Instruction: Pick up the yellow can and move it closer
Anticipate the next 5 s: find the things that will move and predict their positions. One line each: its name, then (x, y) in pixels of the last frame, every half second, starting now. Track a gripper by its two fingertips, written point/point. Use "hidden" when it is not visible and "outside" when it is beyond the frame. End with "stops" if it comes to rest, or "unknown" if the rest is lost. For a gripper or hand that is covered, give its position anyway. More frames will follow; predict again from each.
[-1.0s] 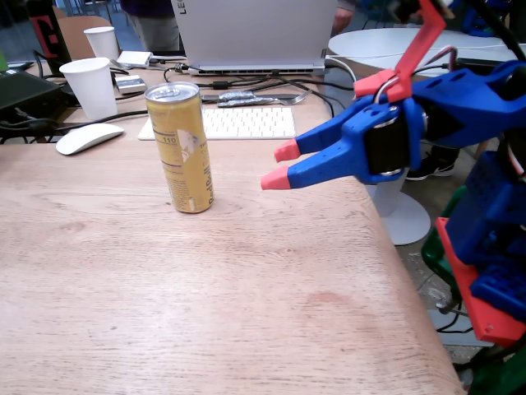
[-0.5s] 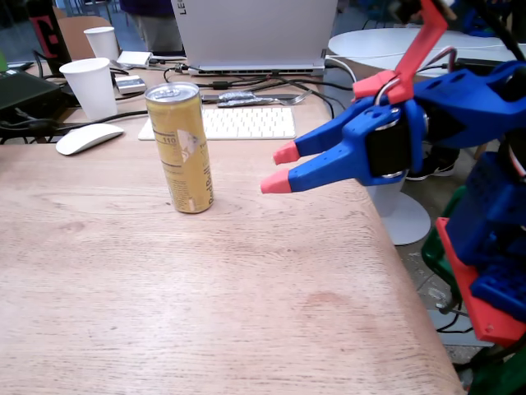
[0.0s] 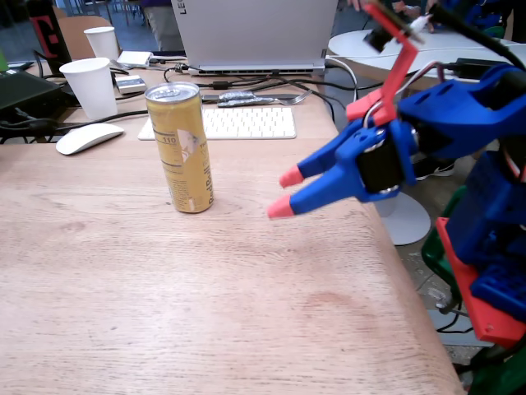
yellow Red Bull can: (182, 149) (182, 149) (182, 149) (182, 149) (182, 149) (180, 147) (174, 145) (162, 146) (144, 164) (156, 181) (260, 163)
gripper: (272, 190)/(277, 184) (263, 133)/(271, 137) (246, 143)/(254, 143) (228, 165)/(235, 159) (241, 153)/(269, 135) (191, 133)/(225, 121) (144, 132)/(182, 118) (119, 138)/(145, 127) (118, 138)/(138, 130) (95, 177)/(115, 162) (203, 154)/(212, 140)

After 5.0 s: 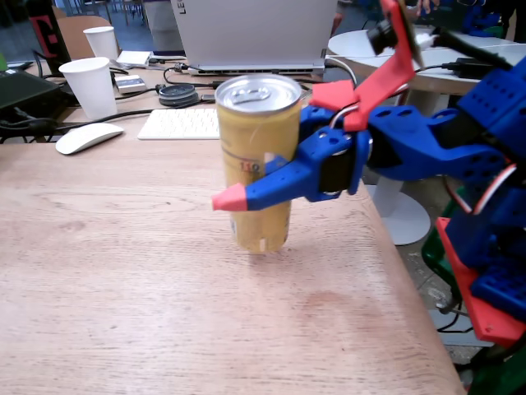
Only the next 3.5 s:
yellow Red Bull can: (260, 163) (270, 159) (302, 196) stops
gripper: (203, 154)/(212, 140) (233, 152)/(239, 139) (268, 191)/(272, 175) stops

